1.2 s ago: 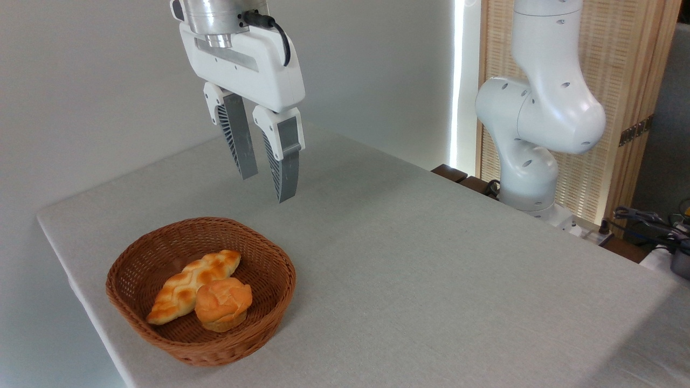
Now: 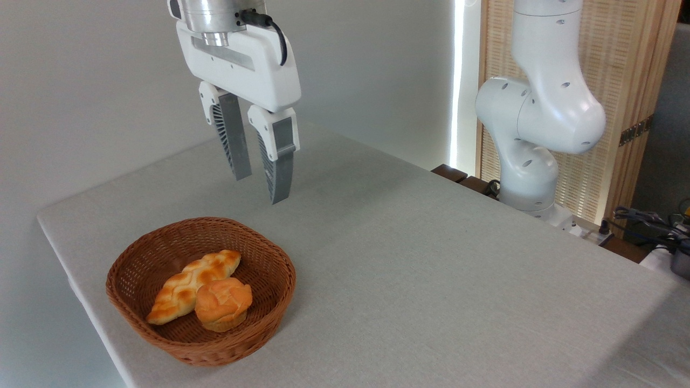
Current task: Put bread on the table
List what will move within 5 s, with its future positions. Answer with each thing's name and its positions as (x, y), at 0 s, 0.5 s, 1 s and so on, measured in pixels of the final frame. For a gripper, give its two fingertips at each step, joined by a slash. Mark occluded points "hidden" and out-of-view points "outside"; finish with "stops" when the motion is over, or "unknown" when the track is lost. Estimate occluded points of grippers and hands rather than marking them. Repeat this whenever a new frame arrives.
round orange muffin bread: (223, 304) (223, 304) (222, 305) (220, 307) (221, 307) (253, 268) (294, 231) (333, 241) (339, 245) (347, 250) (351, 253)
robot gripper: (244, 177)/(279, 200) (208, 235)/(239, 264) (218, 269)/(240, 300) (217, 293)/(234, 325) (220, 298)/(230, 314) (252, 258)/(261, 268) (291, 219)/(301, 229) (330, 234)/(341, 245) (335, 237)/(349, 250) (299, 204)/(317, 227) (253, 179)/(281, 203)

